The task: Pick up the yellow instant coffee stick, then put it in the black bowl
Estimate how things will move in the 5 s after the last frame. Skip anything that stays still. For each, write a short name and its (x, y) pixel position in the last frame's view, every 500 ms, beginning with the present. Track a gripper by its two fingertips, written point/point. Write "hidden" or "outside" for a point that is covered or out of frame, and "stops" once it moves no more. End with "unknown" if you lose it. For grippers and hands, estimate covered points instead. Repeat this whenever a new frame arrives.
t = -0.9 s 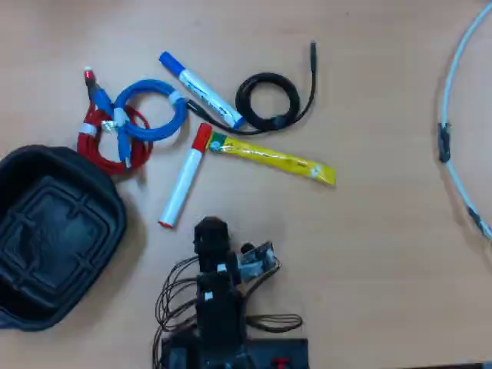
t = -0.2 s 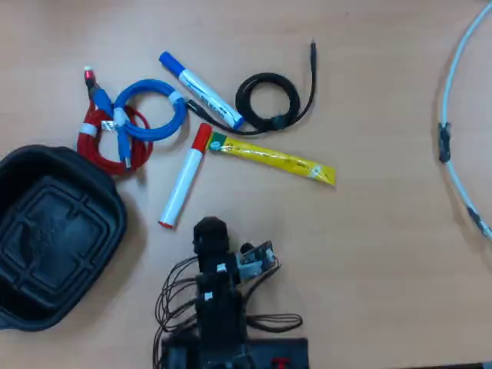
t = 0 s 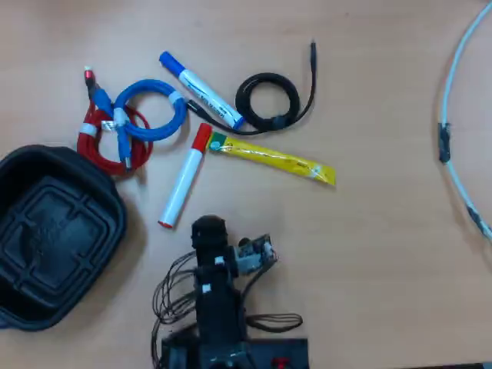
yellow instant coffee stick: (272, 158) (272, 158) (272, 158) (272, 158) (272, 158) (271, 159) (268, 164) (265, 169) (226, 175) (164, 182) (101, 189)
gripper: (202, 224)/(202, 224) (197, 203)/(197, 203) (220, 162)/(220, 162) (265, 156)/(264, 161) (276, 134)/(268, 161) (271, 142)/(264, 168) (262, 167)/(262, 168) (260, 177)/(260, 178) (241, 160)/(240, 161) (168, 166)/(168, 168) (99, 182)/(100, 183)

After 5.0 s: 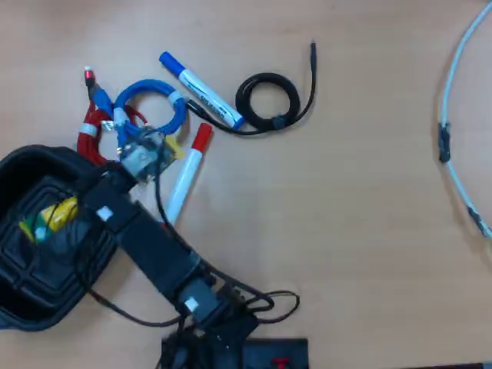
yellow instant coffee stick: (101, 189) (54, 213) (26, 230) (24, 236) (22, 237) (20, 233) stops
gripper: (99, 182)/(100, 183) (29, 202)/(30, 203) (3, 235)/(4, 236) (1, 240)/(2, 241) outside outside outside/(4, 243) (20, 219)/(44, 240) (50, 180)/(69, 208) (156, 150)/(163, 178) (205, 191)/(206, 220)

